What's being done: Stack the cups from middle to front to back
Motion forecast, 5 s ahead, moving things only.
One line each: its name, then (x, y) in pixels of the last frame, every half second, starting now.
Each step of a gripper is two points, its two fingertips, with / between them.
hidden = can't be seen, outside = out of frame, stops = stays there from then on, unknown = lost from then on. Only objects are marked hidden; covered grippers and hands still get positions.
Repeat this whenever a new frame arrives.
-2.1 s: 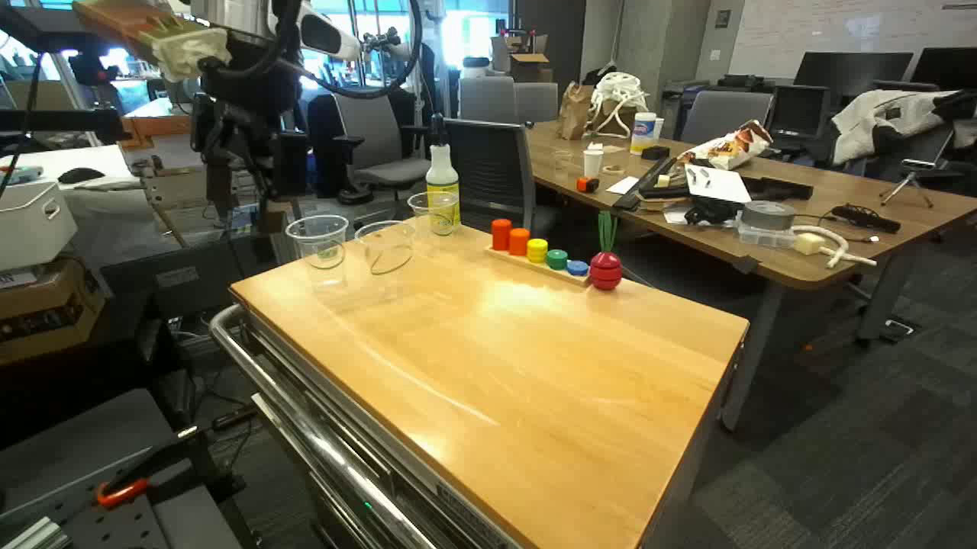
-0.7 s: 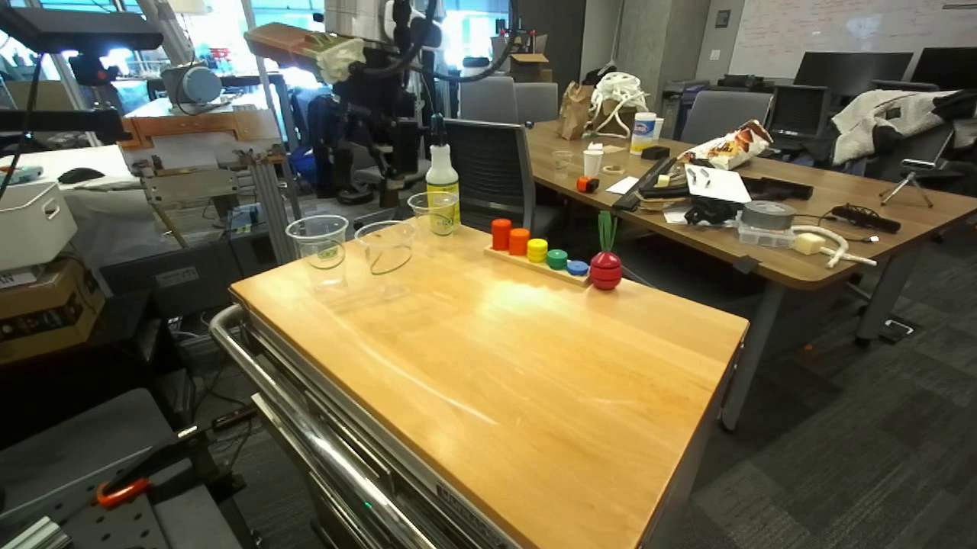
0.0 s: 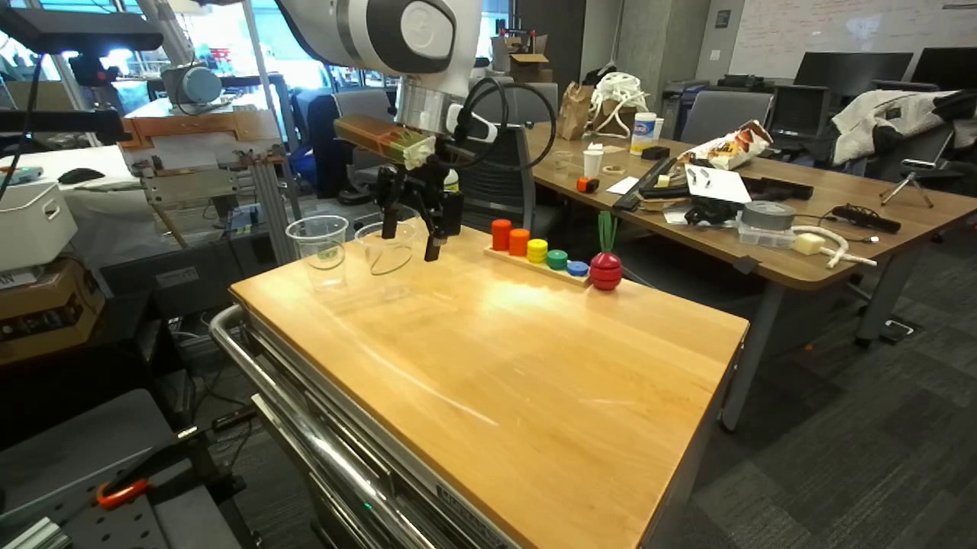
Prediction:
clear plastic cup: (388, 259) (388, 259) (393, 245) (403, 213) (409, 159) (415, 155) (435, 165) (438, 171) (437, 192) (433, 214) (435, 221)
gripper: (430, 260)/(390, 241) (437, 265)/(414, 253) (400, 255)/(398, 253) (408, 233)/(406, 232) (430, 152)/(428, 151) (434, 148)/(432, 146) (452, 160)/(450, 159) (456, 167)/(454, 166) (454, 190)/(452, 189) (450, 196)/(438, 188) (459, 192)/(424, 176)

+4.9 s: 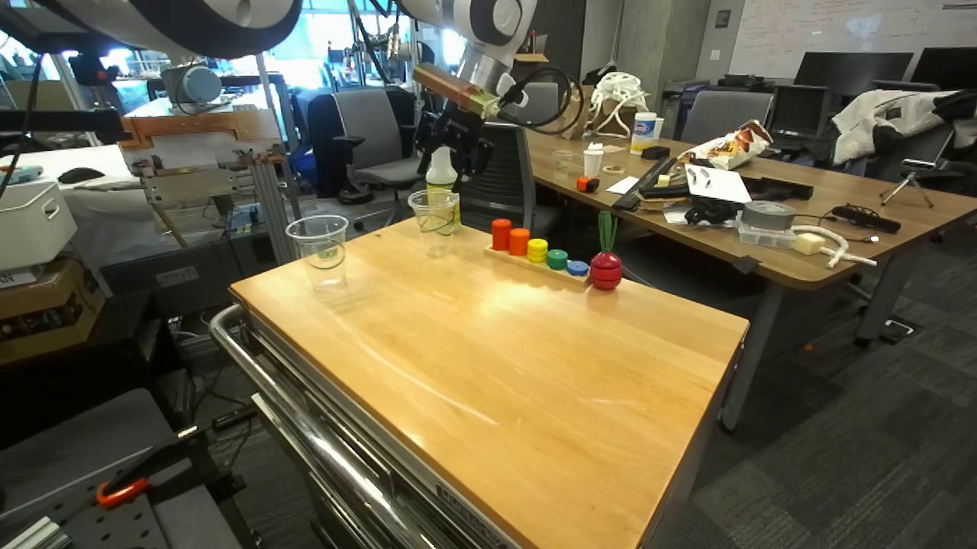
clear plastic cup: (435, 221) (435, 221) (435, 221) (440, 219) (434, 215) (422, 210) (403, 190) (377, 160) (343, 145) (323, 163) (297, 167)
clear plastic cup: (435, 224) (435, 224) (435, 224) (440, 223) (434, 219) (423, 214) (405, 194) (378, 165) (345, 150) (325, 168) (298, 172)
gripper: (454, 193)/(423, 177) (478, 185)/(435, 173) (478, 203)/(435, 191) (486, 218)/(450, 206) (472, 235)/(455, 229) (447, 208)/(445, 207) (424, 189)/(422, 188) (389, 155)/(387, 155) (351, 138)/(350, 137) (335, 162)/(334, 161) (307, 165)/(306, 164)

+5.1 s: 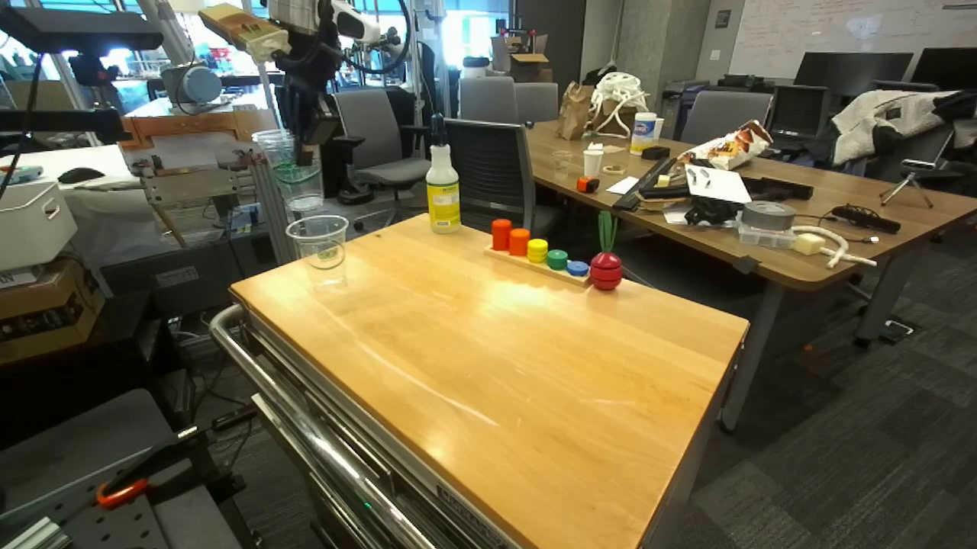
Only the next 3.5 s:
clear plastic cup: (293, 168) (305, 181) (316, 195) (312, 206) (311, 225) (318, 248) stops
clear plastic cup: (295, 172) (306, 186) (318, 200) (314, 210) (312, 229) (319, 251) stops
gripper: (304, 167)/(303, 165) (323, 187)/(321, 186) (331, 198)/(330, 197) (323, 210)/(322, 209) (323, 225)/(316, 219) (337, 226)/(307, 206) (347, 189)/(306, 177) (344, 93)/(306, 90)

